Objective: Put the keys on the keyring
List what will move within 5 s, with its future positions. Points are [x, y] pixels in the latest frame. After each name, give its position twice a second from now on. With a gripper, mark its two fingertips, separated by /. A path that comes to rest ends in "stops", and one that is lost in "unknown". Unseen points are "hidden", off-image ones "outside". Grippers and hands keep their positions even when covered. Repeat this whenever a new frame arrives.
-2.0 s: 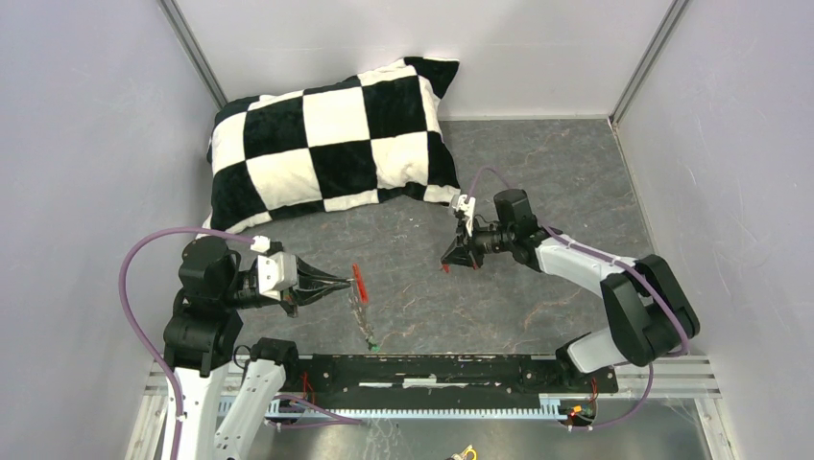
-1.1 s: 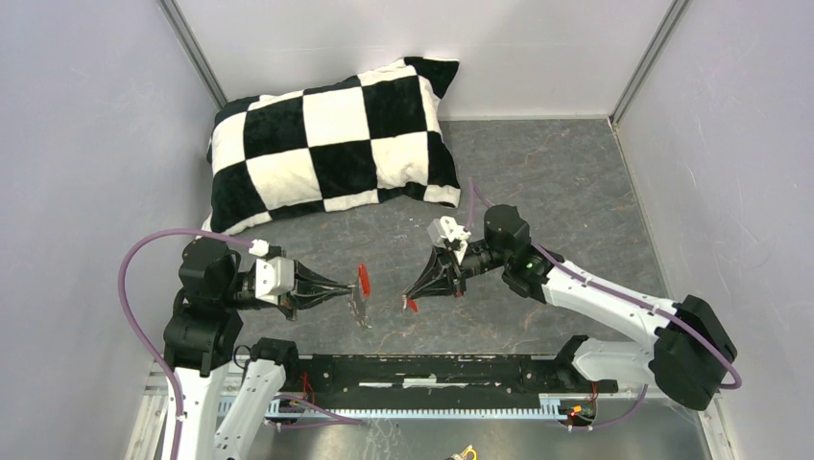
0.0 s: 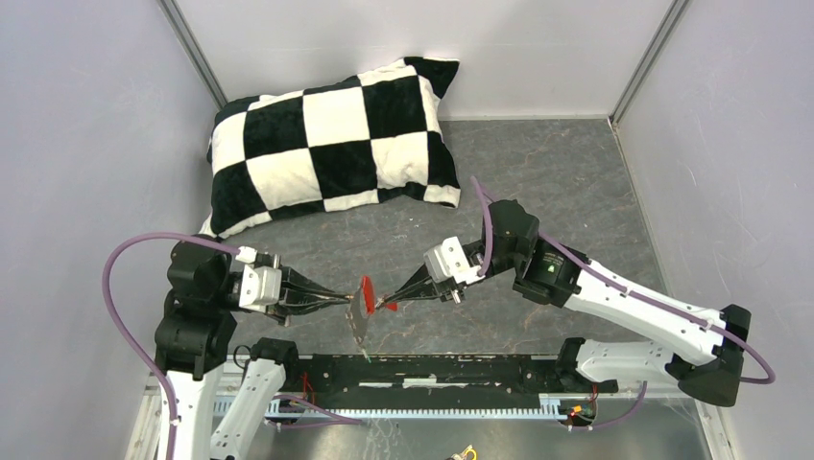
large metal keyring with red handle: [362, 306] [361, 308] [359, 308] [356, 306] [358, 303] [361, 289] [358, 290] [361, 285] [362, 279] [359, 293] [364, 277]
key with red tag: [388, 305] [378, 309] [371, 314] [376, 322] [373, 328] [368, 320] [366, 304] [370, 301] [381, 290] [406, 285] [436, 314]
robot's left gripper: [350, 297]/[350, 297] [349, 298]/[349, 298] [349, 300]/[349, 300] [344, 300]/[344, 300] [344, 299]/[344, 299] [351, 274]/[351, 274] stops
robot's right gripper: [385, 301]/[385, 301] [381, 303]/[381, 303] [367, 311]/[367, 311] [375, 319]/[375, 319] [373, 321]/[373, 321] [362, 311]/[362, 311] [364, 291]/[364, 291] [368, 288]/[368, 288] [379, 280]/[379, 280] [406, 279]/[406, 279] [431, 306]/[431, 306]

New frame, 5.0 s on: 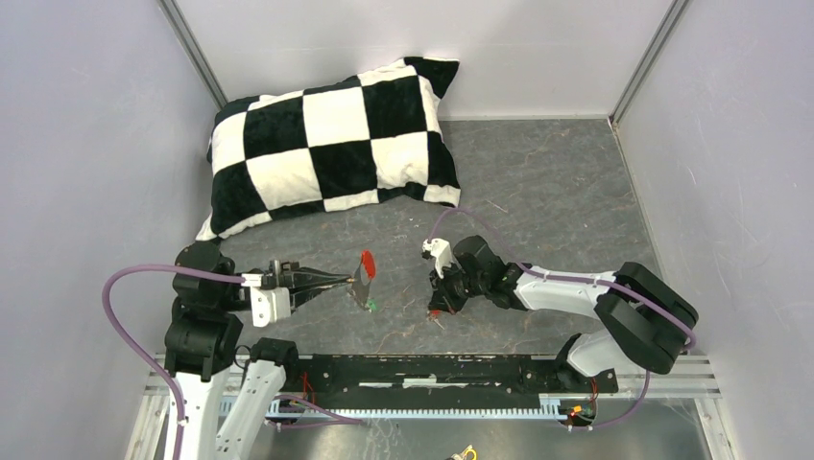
large metal keyring with red handle: [364, 277] [361, 285] [363, 282] [361, 289] [360, 288] [361, 285] [362, 284] [359, 294] stops
key with red tag: [435, 314] [451, 311] hidden hidden hidden [429, 304] [426, 311] [431, 322] [435, 329] [438, 326] hidden
robot's right gripper: [429, 306]/[429, 306] [435, 303]/[439, 298] [438, 305]/[447, 288] [437, 312]/[445, 294] [436, 299]/[436, 299] [433, 291]/[433, 291] [420, 304]/[420, 304] [413, 305]/[413, 305] [423, 320]/[423, 320] [431, 316]/[433, 312] [426, 320]/[435, 290]

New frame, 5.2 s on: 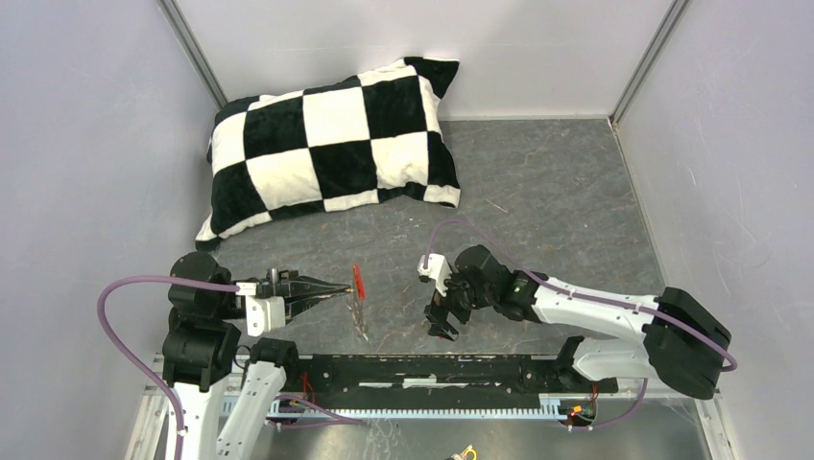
key with red tag: hidden [440, 325] [440, 327] [440, 329] [440, 329] [440, 329] [442, 330] [445, 330] [455, 329] [459, 329] hidden
robot's right gripper: [429, 331]/[438, 299] [430, 286]/[444, 254] [432, 289]/[445, 262] [429, 325]/[435, 306] [424, 327]/[427, 314] [423, 327]/[425, 320] [426, 327]/[428, 319] [429, 326]/[429, 326] [432, 324]/[433, 319] [434, 323]/[434, 323] [427, 303]/[427, 303]

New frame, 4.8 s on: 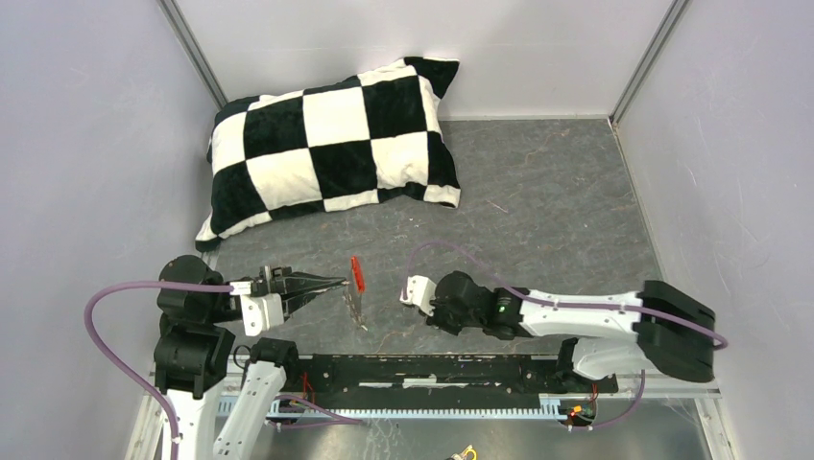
robot's right gripper: [432, 317]/[432, 317] [429, 318]/[432, 309] [435, 324]/[442, 305] [435, 335]/[438, 319] [435, 323]/[436, 320] [435, 314]/[435, 314] [433, 324]/[433, 315] stops

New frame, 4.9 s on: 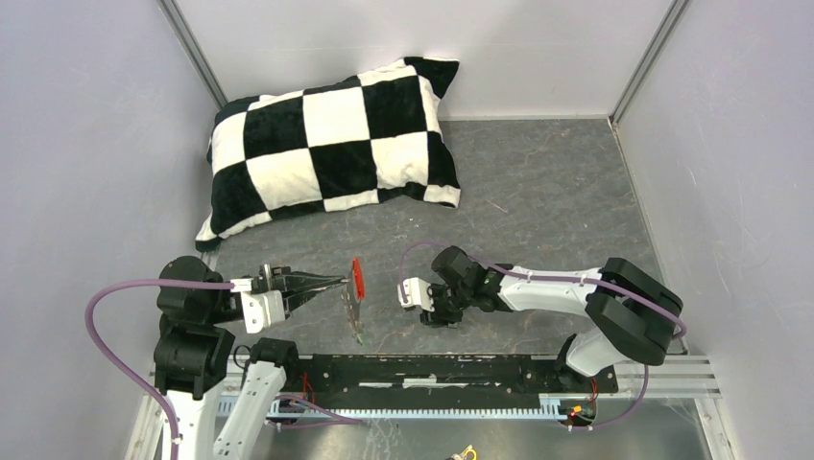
robot's right gripper: [431, 326]/[429, 311] [430, 328]/[427, 314] [423, 331]/[421, 316] [419, 322]/[419, 322] [422, 318]/[422, 318] [429, 315]/[429, 315] [428, 321]/[428, 321] [431, 317]/[431, 317] [432, 308]/[432, 304] [429, 323]/[428, 304] [431, 325]/[430, 307]

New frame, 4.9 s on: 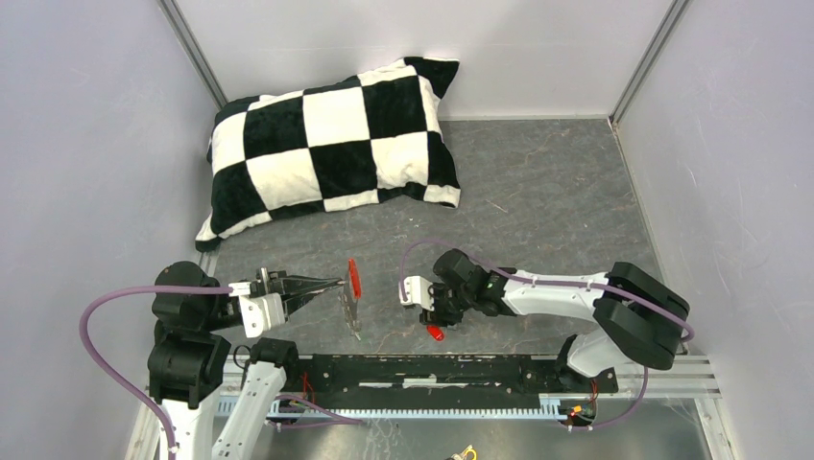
robot's right gripper: [431, 325]/[430, 307] [426, 321]/[425, 307] [425, 320]/[425, 318] [425, 322]/[424, 310] [423, 319]/[423, 305] [419, 315]/[420, 301] [418, 310]/[419, 299] [417, 311]/[419, 298] [417, 306]/[417, 306] [416, 320]/[421, 288] [416, 306]/[426, 273]

